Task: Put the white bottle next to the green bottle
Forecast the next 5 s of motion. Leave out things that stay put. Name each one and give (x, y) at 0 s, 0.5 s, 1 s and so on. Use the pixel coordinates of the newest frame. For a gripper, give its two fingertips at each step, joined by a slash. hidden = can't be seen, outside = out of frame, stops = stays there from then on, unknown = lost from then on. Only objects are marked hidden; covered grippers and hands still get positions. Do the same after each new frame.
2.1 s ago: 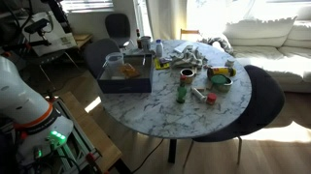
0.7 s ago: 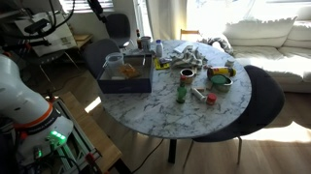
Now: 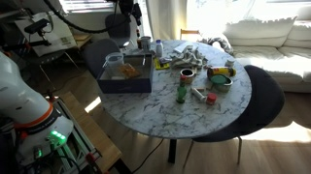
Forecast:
white bottle with blue cap: (159, 48) (159, 48) (159, 48) (159, 48) (159, 48) (159, 48) (159, 48) (159, 48) (159, 48) (159, 43) (161, 32)
gripper: (140, 25)/(130, 23) (149, 30)/(139, 28) (150, 30)/(139, 28) (155, 31)/(143, 31) (161, 37)/(149, 38) (164, 39)/(153, 41) (164, 41)/(153, 41) (164, 42)/(155, 42) (162, 42)/(157, 42) (162, 37)/(156, 37) (163, 24)/(158, 24)

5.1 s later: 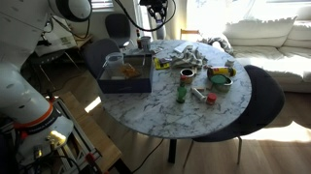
white bottle with blue cap: (161, 30) (162, 27) (164, 31) (162, 49) (158, 60) (161, 60) (169, 68) (175, 76) (180, 80) stops
gripper: (163, 22)/(158, 23) (164, 18)/(159, 18) (167, 23)/(163, 22) (164, 42)/(162, 40) (160, 53)/(158, 50) (163, 52)/(162, 50) (171, 62)/(172, 59) (177, 70)/(179, 66) (181, 74)/(182, 71) (181, 76)/(183, 70) (176, 66)/(177, 59)

